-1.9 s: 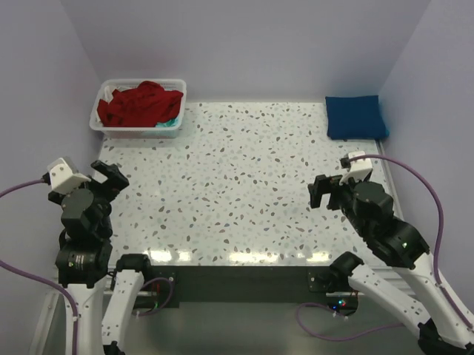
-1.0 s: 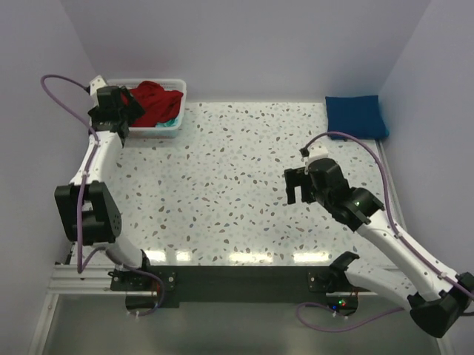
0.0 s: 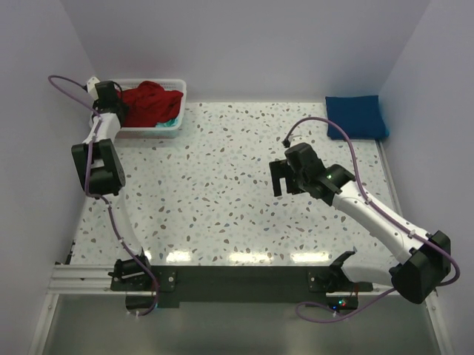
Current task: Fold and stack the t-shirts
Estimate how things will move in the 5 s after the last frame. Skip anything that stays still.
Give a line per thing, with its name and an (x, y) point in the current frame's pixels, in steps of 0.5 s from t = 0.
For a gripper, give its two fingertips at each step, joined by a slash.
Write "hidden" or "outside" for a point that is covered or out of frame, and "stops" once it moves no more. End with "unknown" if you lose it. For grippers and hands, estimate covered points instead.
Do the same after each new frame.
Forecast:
red t-shirt: (141, 106) (143, 100) (210, 90) (235, 147) (230, 207) (229, 206) (227, 203) (234, 181) (245, 178) stops
robot's left gripper: (118, 111)/(122, 107) (117, 76)/(117, 76) (219, 43)/(219, 43) (204, 58)/(208, 59) (183, 171)/(202, 170) (212, 228)/(229, 231) (206, 230)/(215, 229) (191, 188)/(198, 187) (199, 170)/(216, 172) (224, 201)/(238, 203) (225, 211)/(234, 211)
robot's right gripper: (275, 186)/(301, 181) (276, 188)/(301, 182) (289, 175)/(316, 170) (295, 176)/(323, 171) (278, 193)/(303, 185) (262, 219)/(278, 215) (252, 219)/(256, 219) (277, 192)/(277, 192) (284, 187)/(295, 188) (282, 195)/(298, 196) (283, 198)/(299, 199)

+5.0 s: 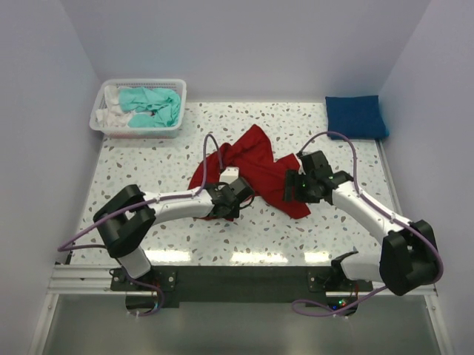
red t-shirt: (246, 177) (246, 177) (244, 178) (237, 179) (237, 179) (237, 179) (238, 160) (241, 105) (244, 91) (240, 160) (240, 169)
robot's left gripper: (224, 211)/(233, 211) (227, 211)/(227, 211) (190, 184)/(190, 184) (154, 174)/(154, 174) (159, 176)/(159, 176) (159, 176)/(159, 176) (154, 171)/(154, 171) (147, 46)/(147, 46) (114, 58)/(115, 58) (164, 192)/(164, 192) (156, 211)/(172, 202)
robot's right gripper: (283, 199)/(300, 200) (283, 200)/(300, 201) (284, 199)/(299, 199) (276, 172)/(290, 172) (262, 145)/(273, 145) (259, 139)/(267, 139) (263, 135)/(263, 135) (331, 44)/(331, 44) (367, 63)/(367, 63) (332, 188)/(332, 189) (329, 198)/(344, 209)

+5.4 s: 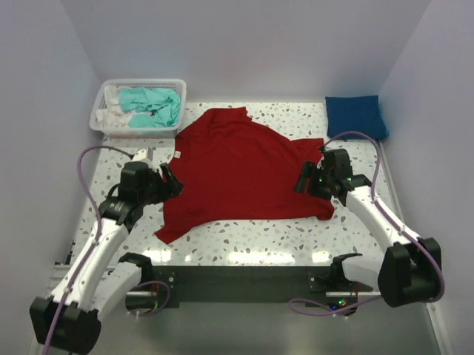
red t-shirt: (239, 173) (239, 173) (240, 178) (242, 182) (242, 183) (243, 190) (244, 196) (244, 196) (246, 194) stops
robot's left gripper: (166, 191)/(182, 184) (181, 187)/(188, 184) (173, 202)/(181, 199) (170, 206)/(182, 201) (192, 178)/(207, 176) (186, 201)/(200, 199) (180, 208)/(195, 204) (192, 199)/(208, 197) (191, 205)/(207, 203) (191, 209)/(206, 206) (190, 169)/(205, 166)
robot's right gripper: (294, 189)/(310, 193) (280, 199)/(296, 200) (287, 202)/(304, 206) (289, 213)/(306, 217) (280, 187)/(297, 189) (281, 199)/(298, 202) (286, 201)/(302, 204) (304, 176)/(314, 180) (316, 164)/(325, 171) (316, 156)/(326, 162) (275, 170)/(287, 174)

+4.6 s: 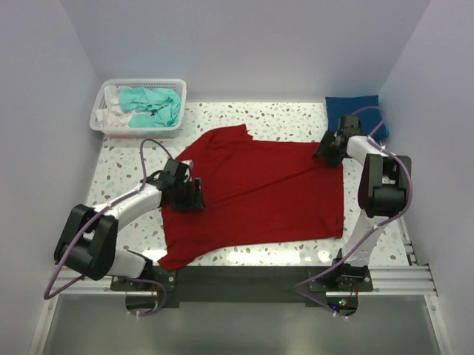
red t-shirt: (248, 193) (248, 193) (249, 194) (250, 205) (250, 205) (250, 205) (250, 204) (249, 202) (249, 200) stops
robot's left gripper: (189, 210)/(205, 207) (190, 169)/(205, 167) (185, 188)/(198, 186) (178, 186)/(191, 183) (201, 147)/(213, 149) (209, 146)/(219, 149) (217, 148)/(220, 149) (198, 131)/(198, 131) (189, 124)/(203, 126) (199, 133)/(214, 133) (192, 165)/(198, 164)
robot's right gripper: (313, 157)/(324, 163) (275, 173)/(287, 176) (279, 184)/(291, 188) (284, 198)/(298, 201) (284, 198)/(298, 201) (284, 198)/(298, 201) (283, 198)/(297, 200) (283, 198)/(297, 200) (286, 186)/(301, 188) (301, 170)/(315, 174) (298, 167)/(311, 170)

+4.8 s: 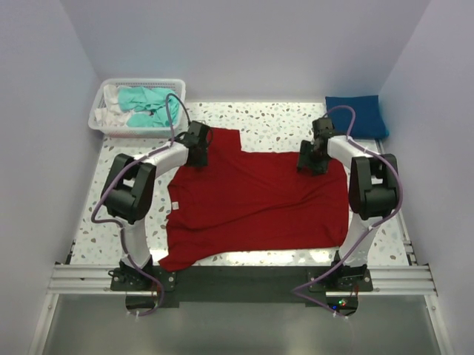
red t-shirt: (249, 200) (247, 190) (246, 186) stops
robot's left gripper: (194, 164)/(202, 163) (186, 156)/(193, 154) (183, 148)/(195, 146) (193, 149)/(210, 148) (182, 190)/(198, 189) (173, 185)/(190, 183) (175, 178)/(194, 178) stops
robot's right gripper: (299, 170)/(312, 174) (294, 156)/(307, 160) (292, 148)/(306, 151) (292, 161)/(307, 164) (285, 196)/(301, 198) (304, 197)/(320, 200) (322, 201)/(337, 205) (322, 200)/(332, 204) (329, 207)/(329, 207) (333, 219)/(333, 219) (334, 234)/(340, 237)

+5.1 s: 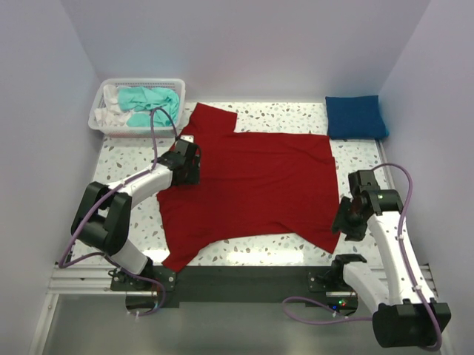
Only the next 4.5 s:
red t-shirt: (244, 184) (244, 184) (244, 184) (244, 181) (246, 173) (245, 173) (244, 173) (244, 173) (244, 174) (243, 177)
robot's left gripper: (173, 179)/(192, 179) (173, 179)/(192, 179) (165, 191)/(184, 189) (166, 194)/(183, 190) (168, 179)/(186, 174) (154, 175)/(176, 169) (138, 185)/(164, 178) stops
robot's right gripper: (334, 232)/(345, 237) (315, 206)/(328, 212) (291, 201)/(304, 203) (296, 198)/(311, 199) (297, 182)/(311, 184) (236, 192)/(244, 189) (201, 208)/(206, 205) (199, 212)/(200, 211) (197, 216)/(197, 216) (220, 244)/(220, 244)

